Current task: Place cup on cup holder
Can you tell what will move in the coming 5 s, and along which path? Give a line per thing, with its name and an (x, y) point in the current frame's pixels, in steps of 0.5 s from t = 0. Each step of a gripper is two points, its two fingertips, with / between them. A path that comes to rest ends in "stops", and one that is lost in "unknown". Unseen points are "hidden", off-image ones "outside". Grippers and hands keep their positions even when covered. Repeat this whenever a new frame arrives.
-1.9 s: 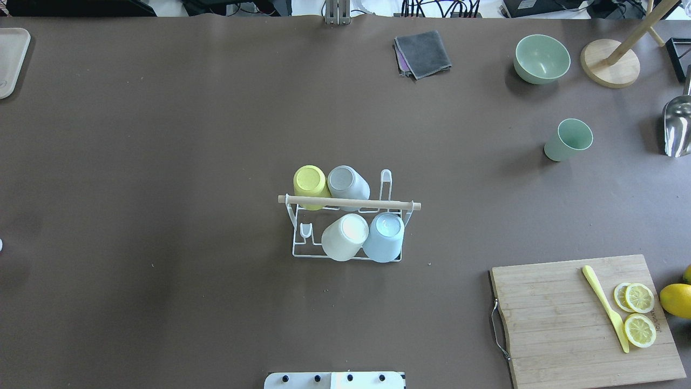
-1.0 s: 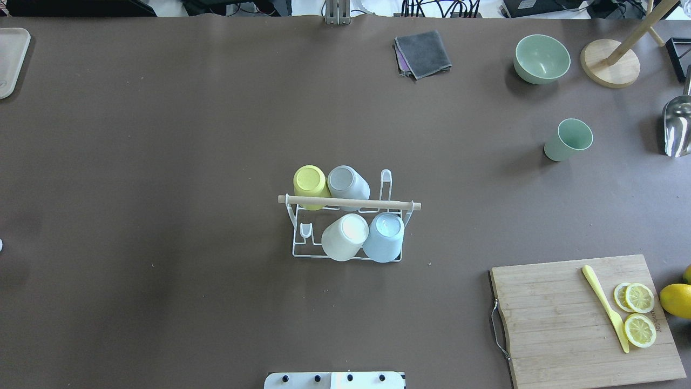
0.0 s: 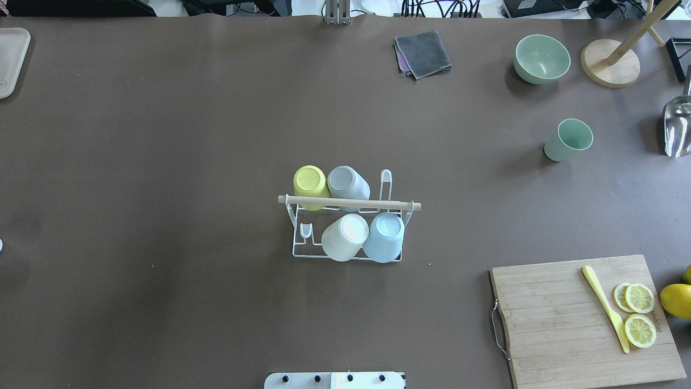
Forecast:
robot's right gripper: outside outside (653, 147)/(686, 133) (595, 126)/(628, 111) (558, 117)/(592, 100) (541, 116)/(572, 95) (544, 128)/(572, 106) (548, 135)/(572, 109) (545, 143)/(568, 118) (550, 143)/(567, 114) (548, 150)/(562, 120)

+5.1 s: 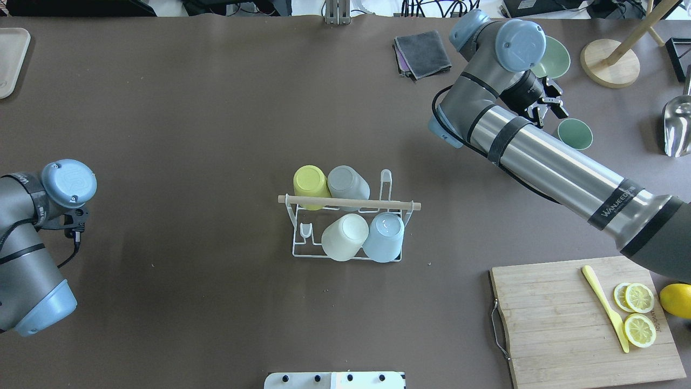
mint green cup: (568, 140) (568, 140) (568, 140) (568, 140) (568, 140) (568, 140) (569, 140) (574, 137) (579, 124) (553, 106) (517, 98)
robot's right gripper: (548, 150)/(561, 120) (551, 150)/(560, 120) (560, 154)/(565, 123) (565, 157)/(569, 127) (565, 158)/(569, 128) (566, 159)/(569, 129) (569, 160)/(571, 131) (574, 155)/(575, 133) (582, 141)/(582, 118) (555, 122)/(557, 98) (506, 109)/(514, 88)

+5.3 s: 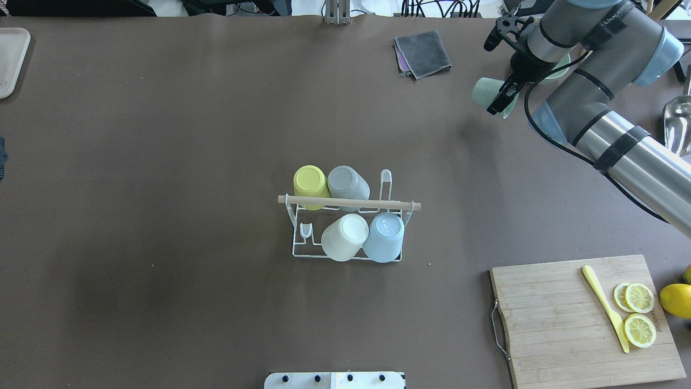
mint green cup: (493, 96) (467, 67) (447, 48) (423, 44) (394, 71) (386, 100) (381, 125) (376, 147) (374, 159) (381, 167) (388, 170)
pale pink cup: hidden hidden hidden (8, 86) (37, 83) (68, 80) (104, 86) (142, 100) (179, 129) (217, 168) (251, 187)
robot's left gripper: outside outside outside outside/(1, 110) (27, 72)/(36, 108) (66, 69)/(77, 105) (105, 72)/(119, 109) (156, 88)/(171, 126) (194, 111)/(209, 153) (238, 150)/(252, 193) (269, 177)/(283, 217)
robot's right gripper: (488, 111)/(500, 92) (462, 86)/(475, 68) (440, 61)/(453, 43) (414, 60)/(426, 40) (381, 93)/(392, 69) (376, 121)/(383, 94) (370, 147)/(376, 116) (368, 166)/(372, 134) (365, 180)/(369, 147) (373, 188)/(376, 155) (380, 191)/(383, 158)

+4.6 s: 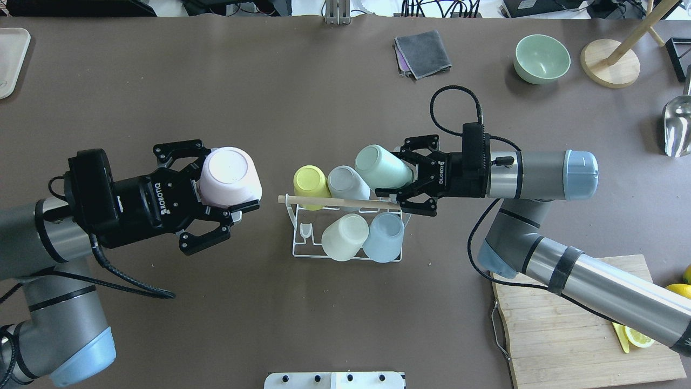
mint green cup: (383, 170) (390, 170) (396, 171) (392, 186) stops
pale pink cup: (228, 179) (261, 190) (293, 201) (303, 212) (301, 214) (303, 220) (304, 227) (306, 232) stops
robot's left gripper: (248, 157)/(262, 200) (277, 180)/(291, 219) (305, 181)/(319, 217) (315, 193)/(328, 228) (313, 195)/(327, 230) (314, 195)/(327, 230) (311, 192)/(328, 235) (311, 189)/(329, 236) (290, 166)/(310, 212) (236, 122)/(260, 163) (177, 113)/(205, 149)
robot's right gripper: (375, 189)/(378, 157) (381, 191)/(385, 159) (387, 189)/(390, 156) (395, 194)/(400, 150) (432, 179)/(434, 136) (511, 157)/(512, 120) (557, 145)/(567, 118) (602, 136)/(623, 122) (664, 141)/outside outside outside

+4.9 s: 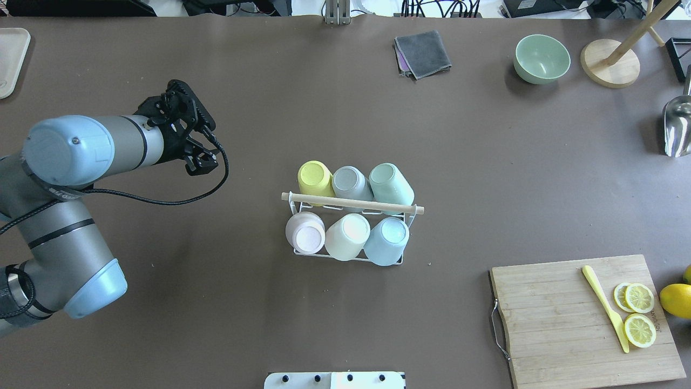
robot's left gripper: (188, 114)/(215, 151) (134, 111)/(165, 145) (80, 104)/(120, 132) outside/(29, 129) outside outside outside outside outside stops

